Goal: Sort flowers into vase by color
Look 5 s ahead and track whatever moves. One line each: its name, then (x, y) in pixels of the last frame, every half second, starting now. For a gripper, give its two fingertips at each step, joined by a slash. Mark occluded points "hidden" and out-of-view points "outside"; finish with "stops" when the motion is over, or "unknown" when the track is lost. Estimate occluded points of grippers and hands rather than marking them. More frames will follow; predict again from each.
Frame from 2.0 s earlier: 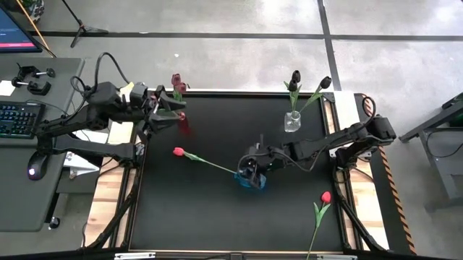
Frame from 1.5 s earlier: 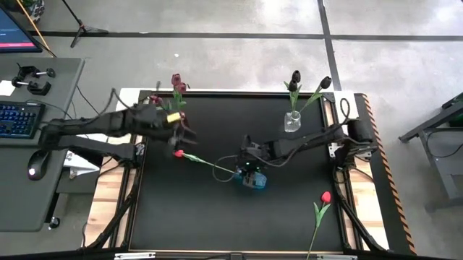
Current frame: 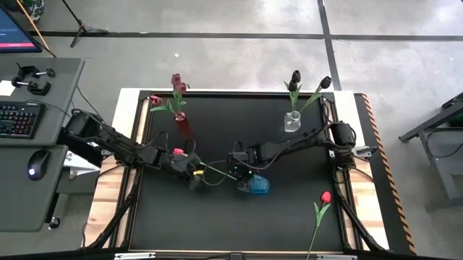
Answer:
blue glass vase: (255, 185) (254, 186) (254, 187) (253, 186) (253, 187) (253, 187) (255, 177) (240, 153) (239, 147) (241, 149) (242, 153)
left gripper: (200, 160)/(194, 170) (201, 160)/(195, 169) (201, 160)/(197, 167) (200, 160)/(199, 163) (200, 159)/(199, 163) (200, 159)/(199, 163) (205, 159)/(202, 164) (201, 139)/(196, 149) (202, 134)/(197, 142) stops
right gripper: (247, 176)/(242, 186) (247, 178)/(242, 186) (247, 178)/(242, 186) (248, 176)/(243, 182) (250, 175)/(243, 181) (252, 175)/(245, 179) (254, 165)/(246, 169) (237, 141)/(238, 148) (235, 135)/(239, 143) (237, 138)/(243, 146) (236, 140)/(247, 149)

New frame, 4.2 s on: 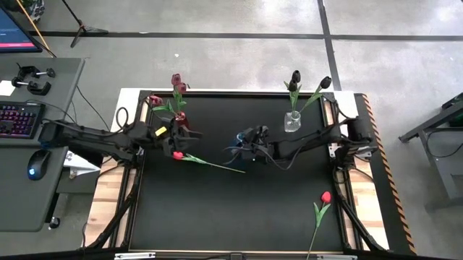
red tulip: (207, 163) (207, 163) (207, 163) (207, 163) (207, 163) (207, 163) (207, 163) (206, 165) (206, 155) (226, 125) (249, 106)
left gripper: (203, 134)/(199, 142) (204, 134)/(200, 141) (204, 140)/(202, 147) (203, 151)/(201, 161) (199, 147)/(196, 157) (189, 130)/(189, 140) (186, 126)/(186, 136) (186, 126)/(186, 136) (180, 120)/(178, 131) (172, 110)/(170, 121) (179, 109)/(179, 120)
right gripper: (237, 135)/(241, 143) (238, 139)/(245, 148) (238, 135)/(241, 144) (241, 133)/(235, 143) (230, 146)/(228, 158) (213, 155)/(211, 167) (210, 160)/(208, 168) (210, 164)/(208, 168) (210, 155)/(209, 158) (228, 128)/(227, 131) (247, 112)/(247, 115)

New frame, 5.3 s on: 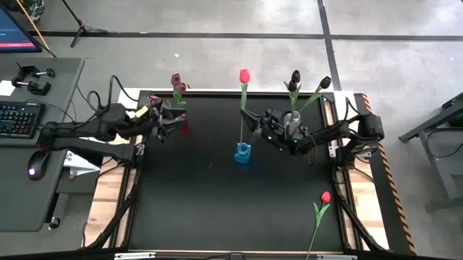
red tulip: (243, 105) (240, 108) (236, 121) (235, 137) stops
red tulip: (318, 222) (318, 222) (318, 222) (318, 222) (318, 222) (318, 222) (317, 222) (299, 199) (268, 161) (254, 138) (252, 126)
left gripper: (187, 110)/(186, 121) (192, 112)/(192, 123) (194, 113)/(195, 124) (195, 113)/(195, 124) (195, 113)/(195, 124) (194, 113)/(195, 124) (194, 113)/(195, 124) (194, 112)/(195, 123) stops
right gripper: (242, 110)/(241, 113) (239, 113)/(239, 116) (238, 120)/(235, 126) (255, 135)/(251, 145) (293, 182)/(289, 201) (303, 199)/(298, 211) (312, 215)/(307, 222) (298, 199)/(293, 203) (267, 162)/(265, 165) (253, 139)/(252, 143) (250, 127)/(249, 130)

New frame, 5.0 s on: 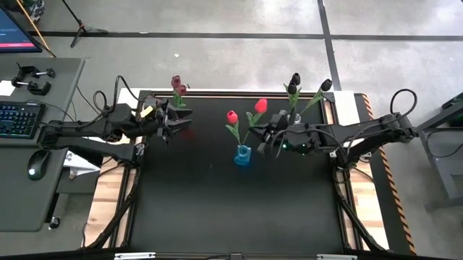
red tulip: (252, 126) (252, 129) (250, 142) (255, 143) stops
left gripper: (193, 110)/(193, 121) (193, 110)/(193, 121) (193, 116)/(192, 126) (174, 121)/(169, 132) (178, 136)/(167, 145) stops
right gripper: (250, 127)/(249, 130) (250, 131)/(249, 134) (256, 131)/(252, 147) (281, 132)/(276, 147) (292, 146)/(286, 161) (284, 167)/(280, 169) (284, 161)/(282, 163) stops

